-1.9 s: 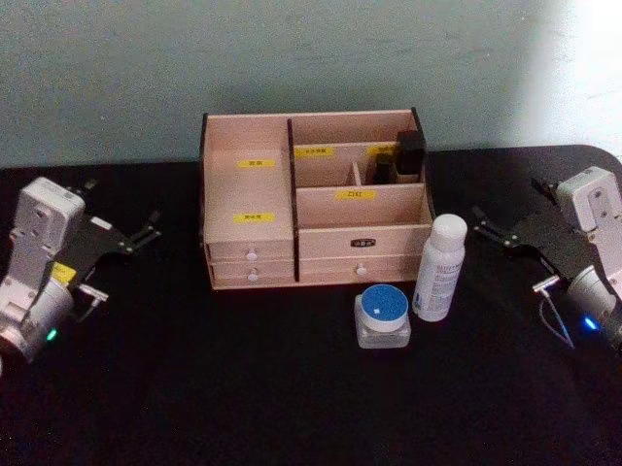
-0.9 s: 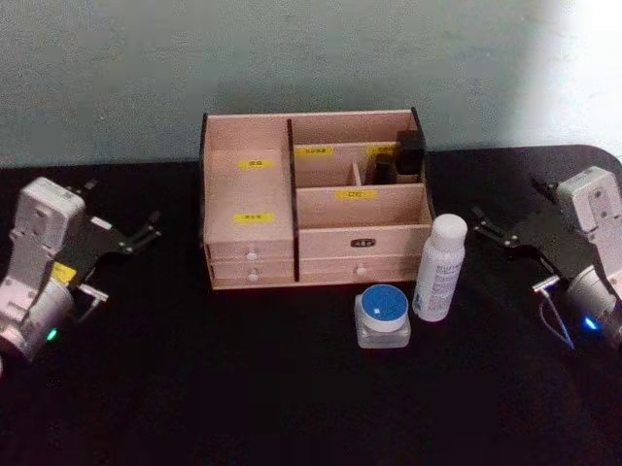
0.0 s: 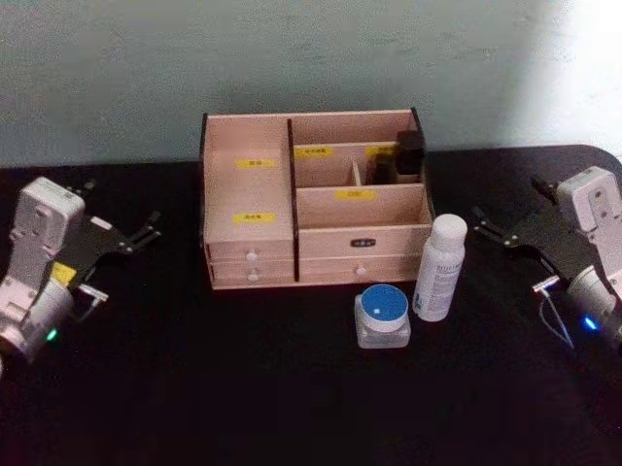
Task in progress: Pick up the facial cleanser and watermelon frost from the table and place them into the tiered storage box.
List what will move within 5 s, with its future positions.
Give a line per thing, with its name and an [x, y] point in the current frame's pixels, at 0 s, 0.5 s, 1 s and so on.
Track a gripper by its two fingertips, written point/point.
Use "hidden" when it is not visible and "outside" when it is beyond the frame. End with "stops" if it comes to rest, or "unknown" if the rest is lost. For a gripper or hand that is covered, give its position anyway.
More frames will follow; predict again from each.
robot's right gripper: [479, 209]/[535, 177] [479, 209]/[535, 177] [484, 216]/[540, 185] [499, 249]/[556, 217] [489, 294]/[539, 259] [448, 305]/[495, 272] [428, 286]/[476, 254] [419, 270]/[468, 240] [414, 265]/[464, 235] stops

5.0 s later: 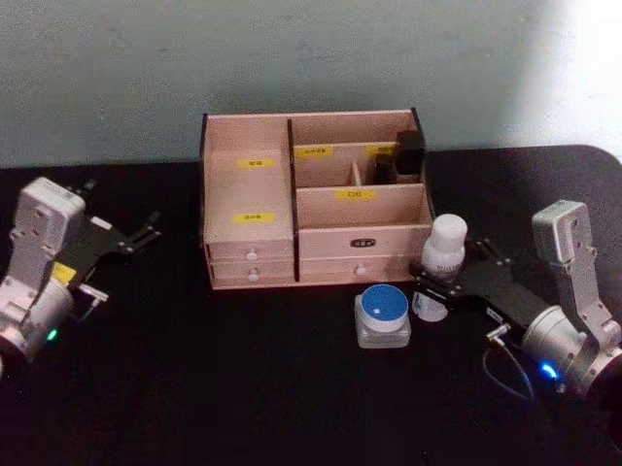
white spray bottle: [439, 269] [445, 266] [451, 264] [459, 247] [446, 192] [411, 147] [379, 121] [356, 120] [343, 121] [338, 137] [337, 154]
robot's right gripper: [415, 262]/[461, 236] [422, 257]/[452, 240] [429, 255]/[459, 238] [441, 240]/[472, 220] [425, 184]/[456, 163] [384, 136]/[415, 116] [354, 110]/[384, 92] [332, 111]/[362, 94] [321, 113]/[350, 97] [316, 130]/[345, 114] [316, 149]/[344, 134]

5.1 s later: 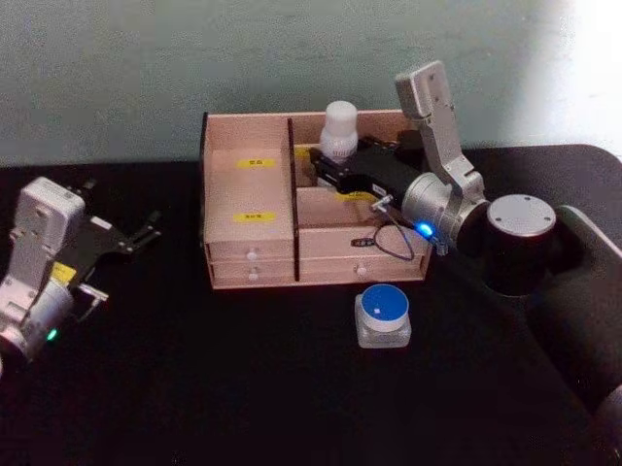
robot's right gripper: [316, 151]/[344, 135] [316, 152]/[344, 136] [308, 157]/[354, 132] [311, 146]/[359, 120] [342, 179]/[389, 150] [370, 242]/[414, 206] [378, 286]/[418, 246] [375, 309]/[413, 267] [371, 317]/[409, 276] [370, 321]/[408, 280] [370, 325]/[408, 284]

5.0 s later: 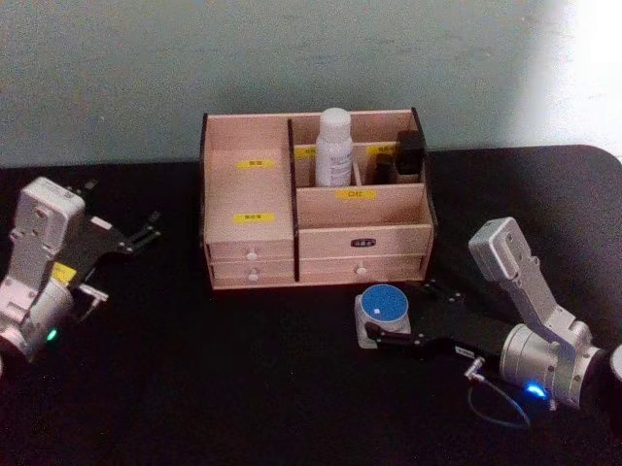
clear jar with blue lid: [383, 317] [383, 317] [383, 316] [381, 289] [362, 236] [330, 190] [289, 161] [263, 163] [257, 173] [258, 177] [258, 179]
robot's right gripper: [370, 325]/[408, 284] [372, 322]/[406, 286] [375, 317]/[402, 289] [374, 297]/[402, 267] [355, 235]/[384, 204] [324, 189]/[354, 159] [277, 158]/[307, 130] [249, 161]/[279, 135] [246, 173]/[275, 148] [248, 174]/[277, 149] [244, 178]/[282, 146]

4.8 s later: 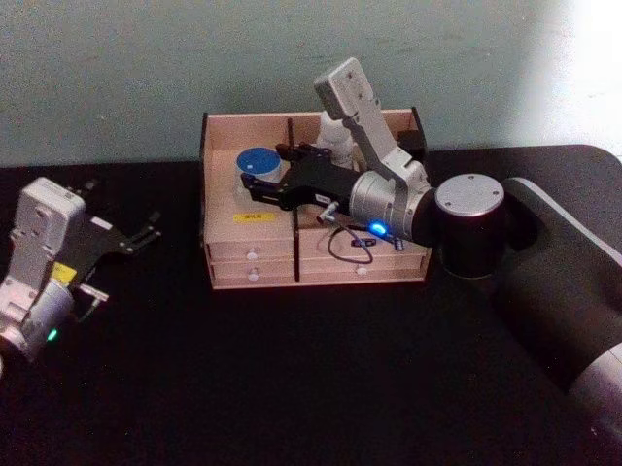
robot's right gripper: [247, 175]/[279, 148] [243, 180]/[284, 145] [244, 157]/[287, 123] [275, 92]/[325, 60] [382, 68]/[438, 50] [456, 85]/[514, 74] [453, 131]/[508, 120] [449, 178]/[503, 165] [448, 204]/[501, 190] stops

